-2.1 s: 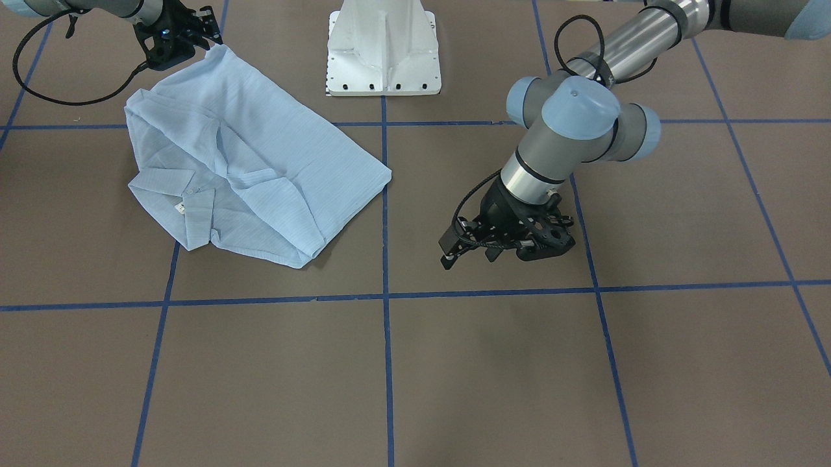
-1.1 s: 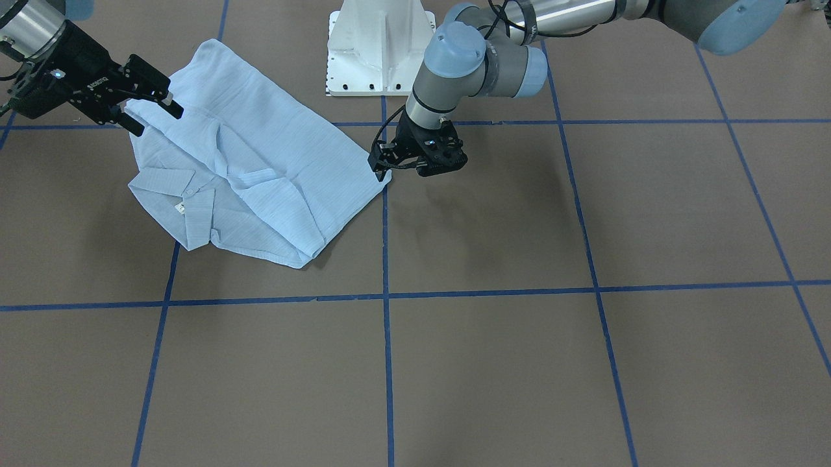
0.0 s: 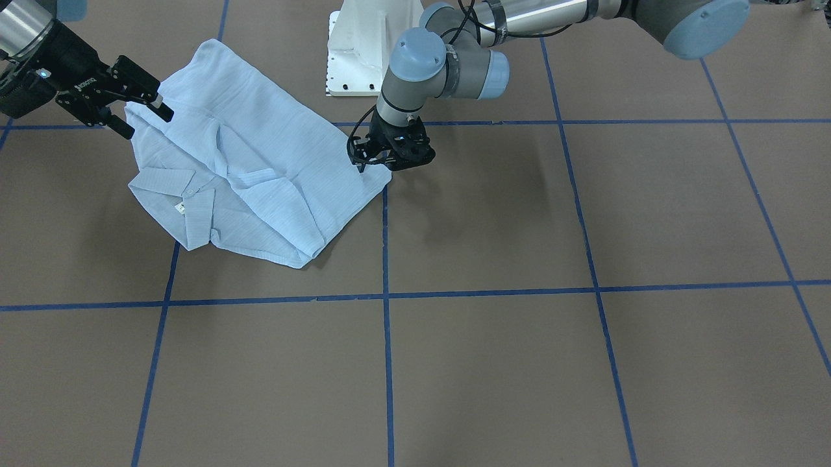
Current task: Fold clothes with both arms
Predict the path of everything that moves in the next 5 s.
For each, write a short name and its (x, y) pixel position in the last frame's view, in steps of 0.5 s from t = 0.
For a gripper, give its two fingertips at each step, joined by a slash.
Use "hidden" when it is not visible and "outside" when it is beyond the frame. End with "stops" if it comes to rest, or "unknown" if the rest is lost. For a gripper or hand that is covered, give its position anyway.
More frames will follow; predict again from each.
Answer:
light blue shirt: (248, 166) (248, 165) (255, 169) (274, 184) (304, 211) (340, 245) (369, 274) stops
robot's left gripper: (389, 163)/(359, 169) (376, 165)/(365, 167) (368, 163)/(367, 163) (404, 218)/(404, 218) (449, 306)/(449, 306) (460, 371)/(459, 371) (475, 378)/(446, 382) (516, 352)/(468, 356) (543, 280)/(495, 279) (526, 246)/(480, 243) (520, 243)/(475, 240)
robot's right gripper: (172, 120)/(135, 137) (170, 121)/(133, 137) (165, 124)/(128, 139) (164, 138)/(127, 151) (166, 149)/(129, 162) (167, 152)/(129, 164) (177, 156)/(139, 169) (235, 171)/(193, 182) (317, 165)/(271, 175) (357, 153)/(315, 164) (366, 144)/(327, 156)

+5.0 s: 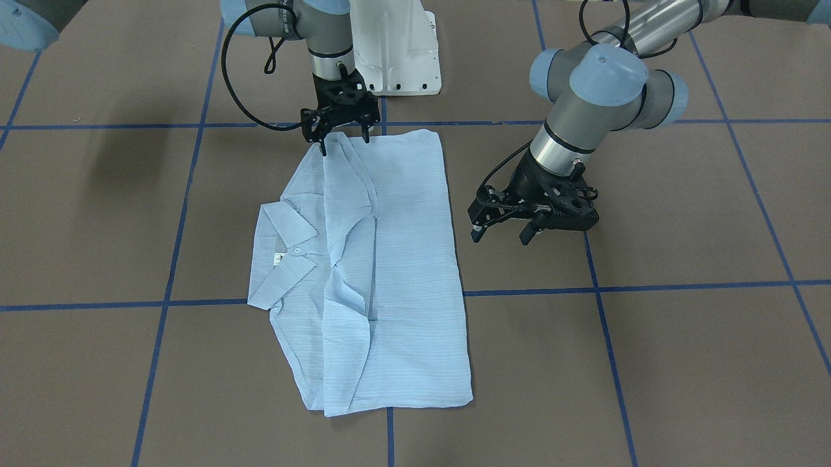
robot's right gripper: (366, 144)/(327, 156) (362, 146)/(324, 158) (358, 149)/(321, 161) (353, 154)/(315, 165) (330, 169)/(290, 180) (272, 169)/(228, 180) (305, 175)/(260, 188) (344, 170)/(302, 186) (359, 164)/(324, 180) (369, 176)/(343, 189) (360, 182)/(354, 185)

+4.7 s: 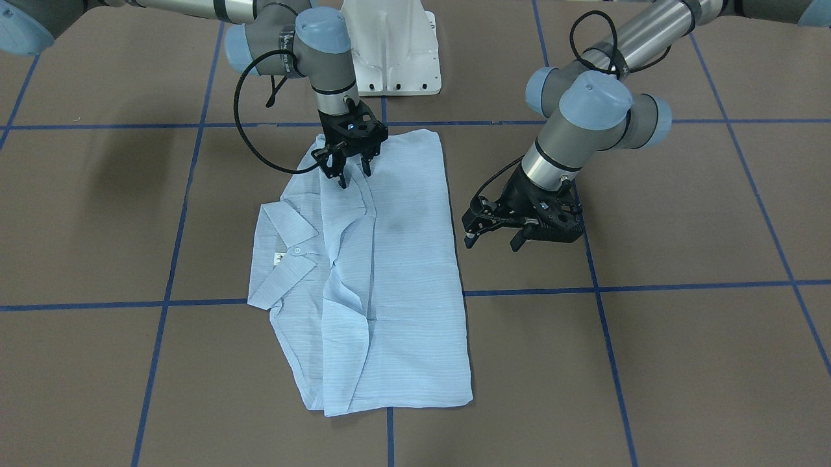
robot's left gripper: (510, 250)/(467, 246) (510, 250)/(468, 246) (510, 251)/(468, 248) (505, 250)/(463, 246) (504, 249)/(461, 245) (503, 249)/(461, 245) (501, 246)/(457, 241) (496, 245)/(452, 238) (502, 248)/(458, 241) (507, 249)/(463, 243) (509, 250)/(465, 245)
robot's right gripper: (368, 177)/(345, 189) (357, 183)/(356, 183) (345, 184)/(344, 185) (285, 192)/(284, 193) (261, 200)/(228, 209) (305, 212)/(258, 227) (342, 237)/(296, 252) (342, 251)/(296, 266) (348, 265)/(301, 280) (341, 286)/(294, 301) (332, 294)/(285, 309)

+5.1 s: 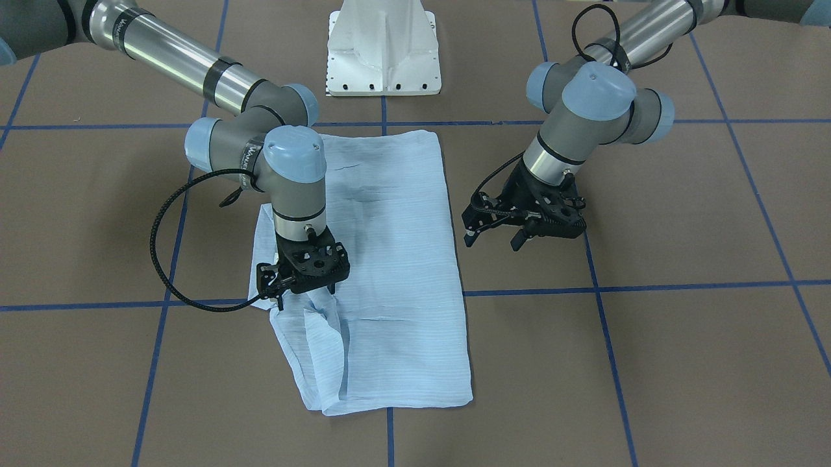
robot's left gripper: (510, 249)/(467, 245) (510, 249)/(466, 244) (505, 247)/(461, 241) (499, 241)/(456, 235) (477, 199)/(436, 194) (447, 140)/(410, 141) (441, 134)/(408, 138) (435, 142)/(417, 145) (428, 145)/(424, 145) stops
robot's right gripper: (331, 294)/(284, 309) (316, 301)/(269, 317) (252, 328)/(197, 347) (240, 321)/(184, 342) (240, 248)/(188, 266) (259, 174)/(213, 184) (279, 156)/(234, 163) (280, 155)/(236, 162) (281, 154)/(237, 161) (311, 147)/(270, 148) (339, 143)/(302, 132)

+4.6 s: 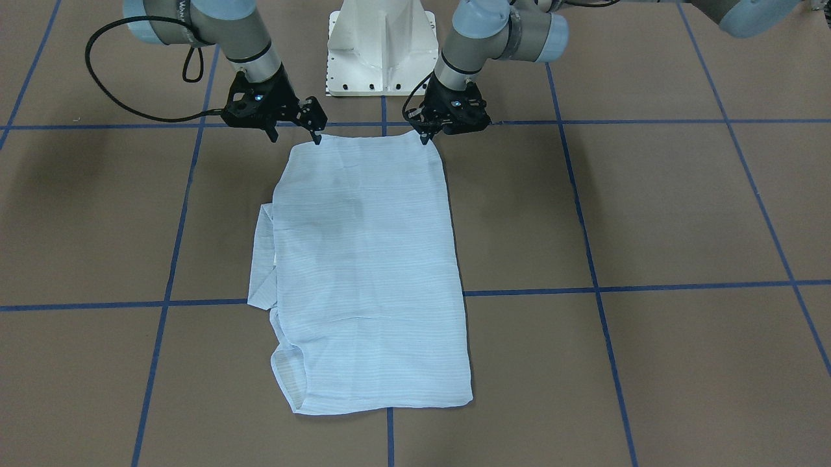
light blue shirt: (365, 275) (365, 275) (365, 275) (365, 275) (365, 275) (365, 275) (365, 275) (365, 274) (367, 244) (369, 207) (369, 177)
robot's left gripper: (424, 143)/(423, 143) (424, 144)/(423, 144) (424, 144)/(423, 144) (424, 145)/(424, 145) (424, 145)/(423, 145) (424, 145)/(424, 145) (425, 147)/(425, 147) (425, 147)/(425, 147) (425, 133)/(424, 133) (433, 85)/(432, 86) (438, 48)/(437, 48)
robot's right gripper: (316, 146)/(276, 145) (339, 144)/(303, 132) (338, 148)/(304, 133) (351, 151)/(317, 136) (350, 156)/(316, 140) (345, 157)/(312, 141) (336, 155)/(323, 148) (335, 147)/(334, 147) (341, 136)/(340, 136) (348, 91)/(347, 90) (342, 35)/(341, 35)

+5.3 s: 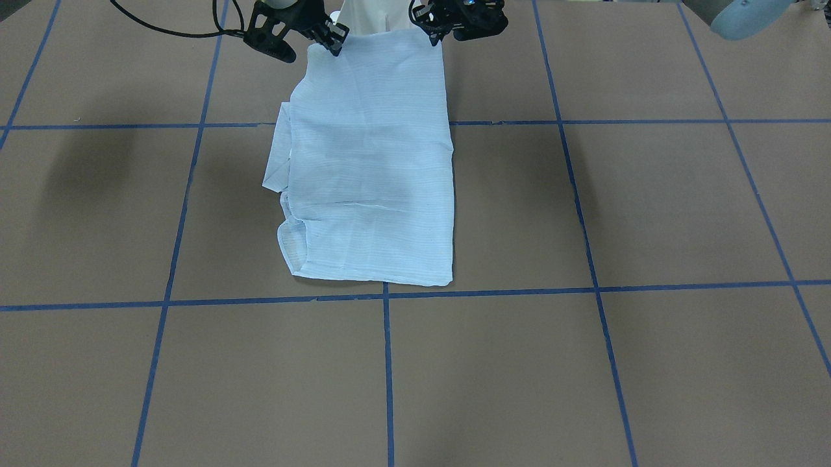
light blue shirt: (367, 165) (367, 179) (367, 194) (367, 204) (367, 214) (367, 218) stops
robot's left gripper: (434, 43)/(434, 43) (430, 82)/(430, 82) (436, 138)/(436, 138) (436, 181)/(436, 181) (437, 210)/(436, 211) (436, 228)/(435, 228) (447, 228)/(425, 232) (478, 233)/(436, 241) (505, 231)/(462, 237) (515, 230)/(472, 237) (517, 232)/(475, 238)
robot's right gripper: (339, 52)/(338, 51) (330, 98)/(328, 98) (325, 143)/(323, 143) (327, 184)/(325, 183) (333, 219)/(331, 218) (334, 234)/(333, 234) (340, 237)/(319, 231) (355, 230)/(311, 220) (378, 223)/(332, 223) (392, 252)/(346, 255) (390, 302)/(341, 303)

